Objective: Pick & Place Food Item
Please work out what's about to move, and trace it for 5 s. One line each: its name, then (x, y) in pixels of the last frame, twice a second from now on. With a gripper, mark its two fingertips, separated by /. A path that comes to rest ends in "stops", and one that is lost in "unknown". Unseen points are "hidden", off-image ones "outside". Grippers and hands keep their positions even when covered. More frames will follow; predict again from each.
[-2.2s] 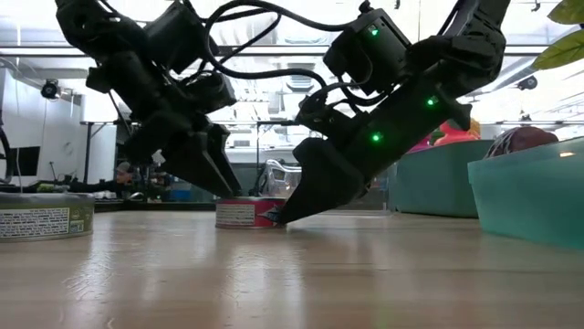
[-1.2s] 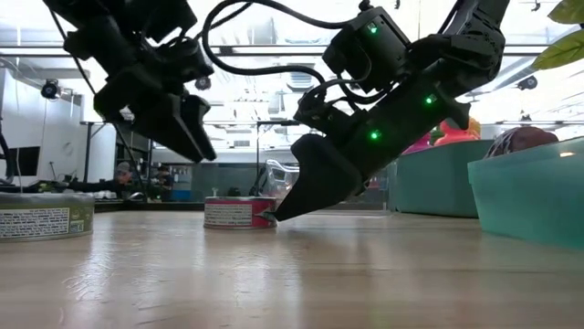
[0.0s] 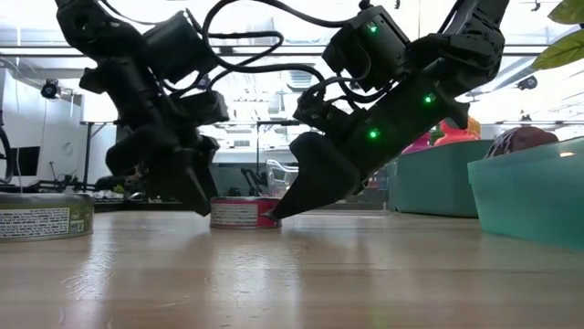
red food can: (245, 213) (245, 210) (244, 208) (236, 192) (254, 189) (273, 191) (262, 191) (254, 190) stops
robot's left gripper: (220, 205)/(207, 213) (223, 203)/(211, 211) (223, 204)/(211, 211) (217, 208)/(204, 216) (232, 196)/(221, 202) (231, 197)/(220, 203) (230, 182)/(226, 182) (226, 107)/(238, 82) (189, 113)/(210, 95) (224, 130)/(243, 123) (243, 121)/(265, 116)
robot's right gripper: (275, 216)/(284, 213) (268, 207)/(278, 205) (265, 204)/(275, 202) (242, 166)/(253, 166) (225, 148)/(236, 149) (232, 155)/(242, 155) (252, 104)/(262, 106) (316, 105)/(326, 104) (329, 120)/(338, 117) (340, 108)/(349, 105) (351, 92)/(361, 90)

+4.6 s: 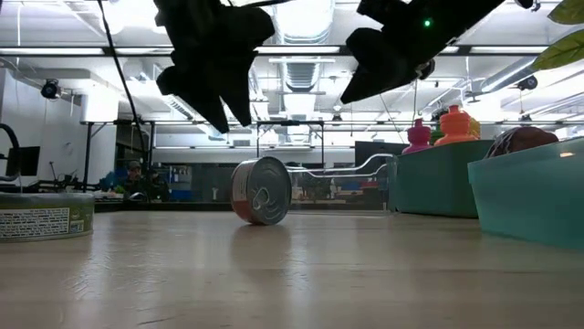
red food can: (261, 191) (254, 191) (247, 190) (246, 190) (249, 190) (254, 190) (257, 190) (257, 190) (257, 190) (266, 142) (277, 82)
robot's left gripper: (227, 130)/(247, 124) (248, 124)/(270, 119) (253, 136)/(274, 131) (241, 153)/(263, 149) (237, 202)/(258, 202) (255, 188)/(279, 184) (259, 187)/(281, 184) (264, 186)/(275, 185) (264, 186)/(275, 185) (273, 138)/(283, 136) (270, 67)/(279, 64)
robot's right gripper: (342, 103)/(352, 101) (353, 85)/(362, 83) (354, 84)/(364, 82) (354, 84)/(364, 82) (355, 86)/(364, 84) (358, 93)/(368, 90) stops

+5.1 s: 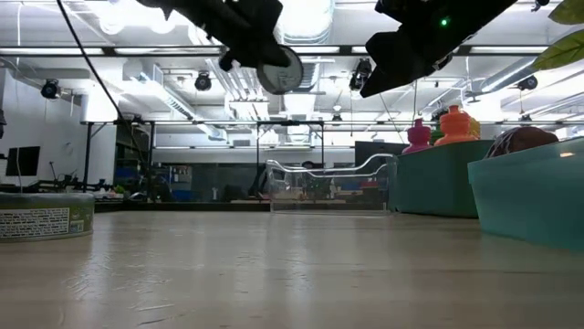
red food can: (279, 70) (294, 116) (299, 151) (297, 174) (294, 181) (300, 192) stops
robot's left gripper: (280, 68)/(288, 64) (293, 112)/(300, 111) (304, 150)/(312, 150) (297, 174)/(305, 174) (294, 181)/(302, 181) (296, 178)/(311, 178) (296, 164)/(314, 162) (283, 69)/(299, 57) outside outside (165, 104)/(177, 80)
robot's right gripper: (361, 95)/(371, 92) (362, 96)/(370, 91) (368, 107)/(376, 102) stops

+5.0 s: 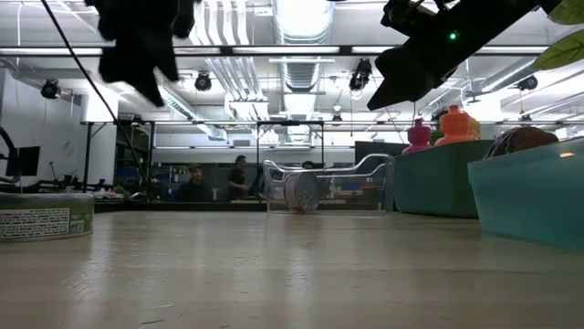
green food can: (37, 218) (37, 218) (39, 218) (98, 217) (139, 215) (163, 214) (185, 213) (203, 213) stops
robot's left gripper: (165, 104)/(177, 80) (74, 164)/(99, 142) (42, 192)/(71, 169) (113, 204)/(140, 167) (143, 202)/(168, 170) (192, 204)/(214, 172) (222, 188)/(241, 166) (173, 162)/(177, 125) (147, 182)/(122, 177) (157, 198)/(129, 196) (171, 191)/(150, 193)
robot's right gripper: (369, 108)/(377, 103) (368, 108)/(377, 103) (368, 108)/(377, 103) (368, 108)/(377, 103) (368, 108)/(377, 103) (368, 108)/(377, 103) (357, 95)/(368, 95) (351, 100)/(362, 103) (325, 137)/(334, 138) (322, 137)/(331, 138) (292, 161)/(293, 157)

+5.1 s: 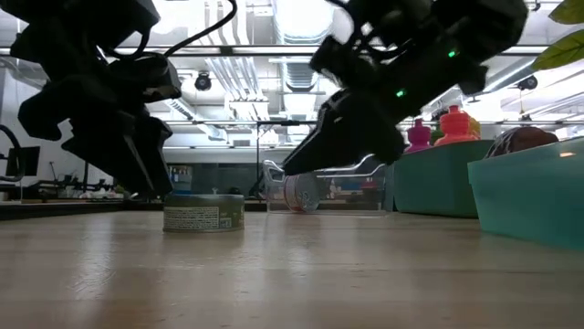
green food can: (203, 213) (203, 213) (195, 213) (212, 213) (224, 213) (224, 213) (232, 213) (245, 212) (247, 205) (237, 192) (235, 180)
robot's left gripper: (171, 190)/(151, 193) (164, 206)/(144, 213) (176, 202)/(159, 207) (177, 202)/(159, 206) (186, 193)/(170, 195) (184, 199)/(168, 203) (211, 216)/(197, 226) (230, 208)/(220, 218) (228, 210)/(218, 220) (227, 211)/(217, 221) (222, 218)/(214, 216)
robot's right gripper: (284, 171)/(286, 166) (249, 195)/(255, 190) (231, 205)/(237, 199) (227, 201)/(234, 195) (205, 170)/(212, 167) (265, 178)/(268, 173) (289, 203)/(292, 198) (304, 222)/(307, 219) (282, 197)/(285, 197) (258, 160)/(263, 163) (241, 137)/(246, 141)

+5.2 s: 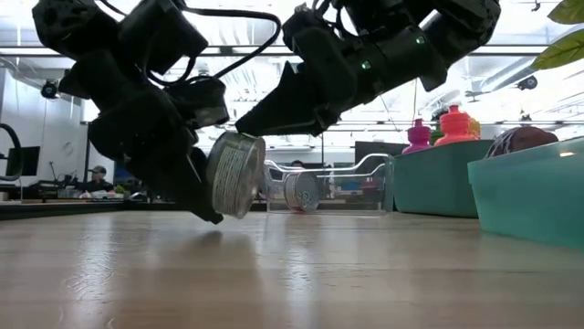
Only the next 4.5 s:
green food can: (235, 175) (292, 218) (296, 218) (297, 218) (286, 218) (258, 216) (260, 216) (270, 215) (279, 214) (281, 214)
robot's left gripper: (222, 218)/(212, 215) (216, 222)/(207, 213) (256, 165)/(241, 152) (260, 166)/(246, 156) (273, 154)/(261, 144) (258, 171)/(243, 166) (239, 193)/(222, 192) (266, 194)/(258, 198) (276, 182)/(273, 185) (257, 179)/(249, 183)
robot's right gripper: (236, 130)/(242, 135) (241, 141)/(246, 144) (275, 180)/(278, 179) (337, 168)/(338, 168) (335, 209)/(335, 207) (301, 212)/(310, 207) (303, 194)/(304, 199) (297, 191)/(301, 194) (308, 160)/(313, 161) (327, 191)/(332, 189)

